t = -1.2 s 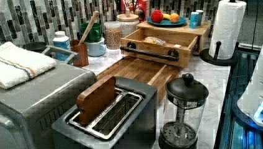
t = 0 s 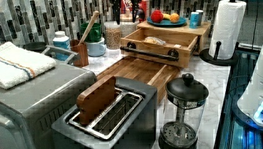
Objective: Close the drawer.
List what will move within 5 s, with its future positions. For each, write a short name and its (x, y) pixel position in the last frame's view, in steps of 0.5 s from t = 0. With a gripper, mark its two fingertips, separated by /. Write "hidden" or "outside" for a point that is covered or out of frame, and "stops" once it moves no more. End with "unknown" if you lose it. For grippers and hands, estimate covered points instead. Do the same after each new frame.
wooden drawer with black handle: (159, 47) (159, 47) (159, 47) (159, 47) (159, 47) (159, 47) (160, 46) (163, 44) (167, 41) (170, 38) (170, 38)
robot gripper: (118, 24)/(134, 22) (130, 37)/(140, 34) (136, 49)/(141, 45) (133, 57)/(136, 55) (137, 66)/(139, 65) (150, 73)/(151, 72) (151, 69)/(152, 67) (154, 63)/(155, 62) (158, 58)/(159, 57) (161, 53)/(162, 52) (161, 48)/(162, 46)

